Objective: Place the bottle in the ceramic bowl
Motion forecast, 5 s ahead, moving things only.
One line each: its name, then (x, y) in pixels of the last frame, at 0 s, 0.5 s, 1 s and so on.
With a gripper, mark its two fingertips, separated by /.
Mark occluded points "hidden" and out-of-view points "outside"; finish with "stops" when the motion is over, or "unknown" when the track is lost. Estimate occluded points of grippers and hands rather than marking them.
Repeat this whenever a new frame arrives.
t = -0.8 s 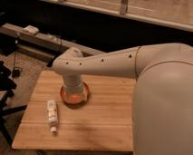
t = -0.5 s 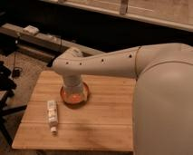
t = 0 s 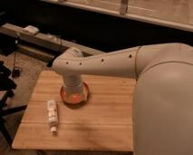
robot's right gripper: (68, 102)/(87, 100) (68, 102)/(87, 100) (68, 102)/(87, 100) (68, 102)/(87, 100) (53, 108)/(73, 103) (42, 113)/(61, 105) (40, 115)/(58, 107) (43, 115)/(60, 108) (43, 117)/(60, 109) (44, 117)/(60, 110) (48, 116)/(56, 113)

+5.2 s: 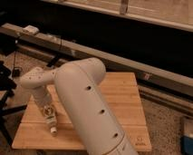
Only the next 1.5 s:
small white plastic bottle: (51, 117) (54, 103) (59, 94) (65, 90)
robot's right gripper: (49, 115)/(53, 114) (51, 104)/(52, 103) (62, 90)/(63, 90) (68, 86)/(76, 85)

